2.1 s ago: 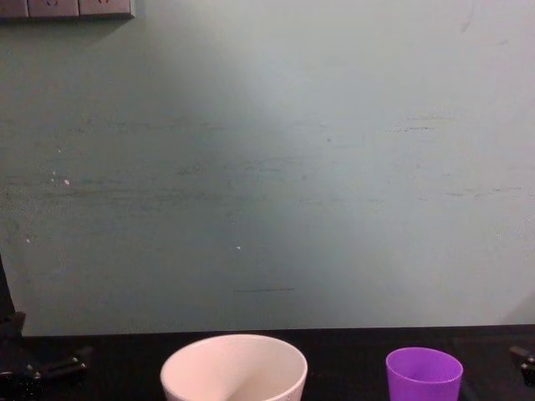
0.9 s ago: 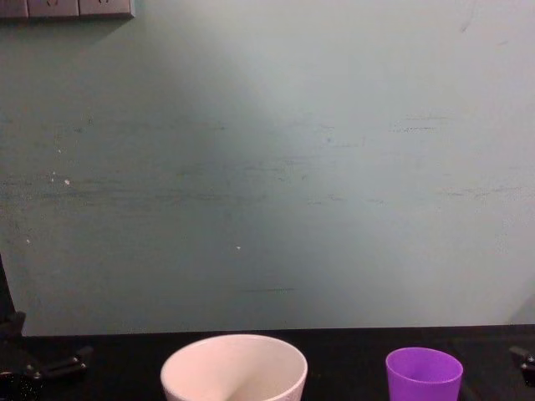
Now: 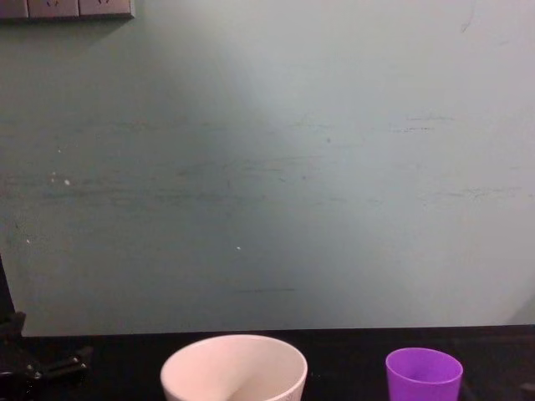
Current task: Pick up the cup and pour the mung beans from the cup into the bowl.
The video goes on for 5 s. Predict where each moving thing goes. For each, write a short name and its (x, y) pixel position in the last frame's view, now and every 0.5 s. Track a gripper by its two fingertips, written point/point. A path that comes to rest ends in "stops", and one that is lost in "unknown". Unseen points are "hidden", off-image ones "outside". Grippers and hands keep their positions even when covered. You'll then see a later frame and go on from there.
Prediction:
purple plastic cup: (423, 394) (423, 394) (422, 394) (420, 390) (420, 364) (422, 307) stops
robot's right gripper: outside/(525, 396) outside/(469, 376) outside/(439, 375) (378, 396)/(425, 374) (383, 355)/(426, 337) (380, 291)/(424, 280) stops

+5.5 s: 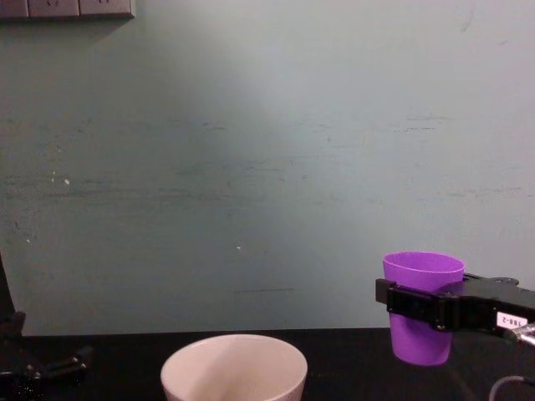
purple plastic cup: (422, 307) (422, 307) (422, 307) (422, 307) (411, 302) (384, 288) (335, 283) (298, 291) (283, 292) (280, 295) (278, 297)
robot's right gripper: (381, 292)/(425, 280) (381, 292)/(425, 280) (381, 292)/(425, 280) (381, 292)/(425, 280) (378, 292)/(422, 279) (343, 291)/(382, 258) (301, 305)/(326, 255) (276, 322)/(288, 265) (265, 323)/(267, 265) (266, 324)/(260, 265) (267, 327)/(257, 269)

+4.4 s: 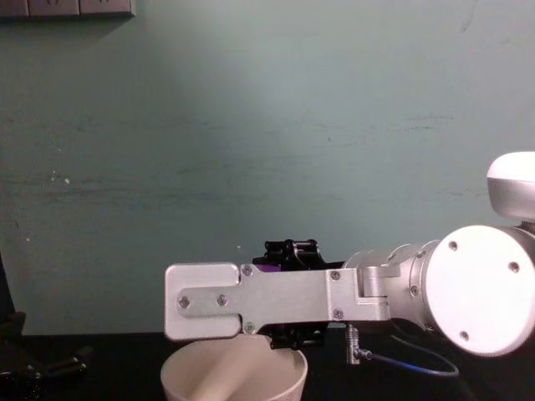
purple plastic cup: (280, 295) (278, 296) (276, 298) (275, 300) (274, 301) (274, 300) (273, 299) (273, 299) (272, 298) (271, 297) (268, 293)
robot's right gripper: (265, 324)/(261, 265) (266, 326)/(257, 268) (268, 329)/(256, 271) (269, 330)/(255, 273) (268, 333)/(253, 276) (269, 333)/(252, 277) (270, 331)/(251, 276) (269, 332)/(250, 277) (269, 332)/(250, 277) (267, 330)/(247, 275) (266, 324)/(244, 271)

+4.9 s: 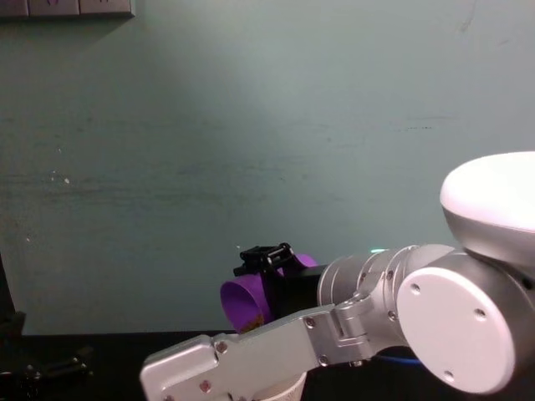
purple plastic cup: (267, 293) (272, 294) (270, 290) (268, 288) (278, 254) (324, 224) (372, 236) (387, 288) (389, 298) (392, 322) (392, 354)
mung beans: (253, 325) (249, 346) (238, 399) hidden (241, 399) stops
robot's right gripper: (265, 325)/(243, 271) (272, 323)/(242, 274) (274, 316)/(238, 273) (272, 316)/(236, 272) (268, 287)/(256, 229) (299, 242)/(314, 184) (335, 247)/(372, 206) (349, 293)/(391, 270) (349, 297)/(391, 274) (351, 309)/(393, 286) (354, 347)/(395, 326)

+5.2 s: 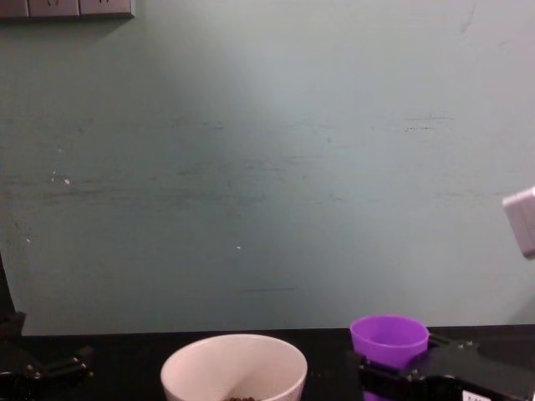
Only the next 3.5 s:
purple plastic cup: (391, 367) (391, 389) (390, 393) (397, 395) stops
robot's right gripper: (351, 363)/(392, 342) (351, 390)/(392, 368) (349, 394)/(393, 370) (349, 357)/(406, 330) (383, 303)/(440, 282) (456, 325)/(515, 302) (467, 353)/(528, 331) (466, 354)/(527, 332)

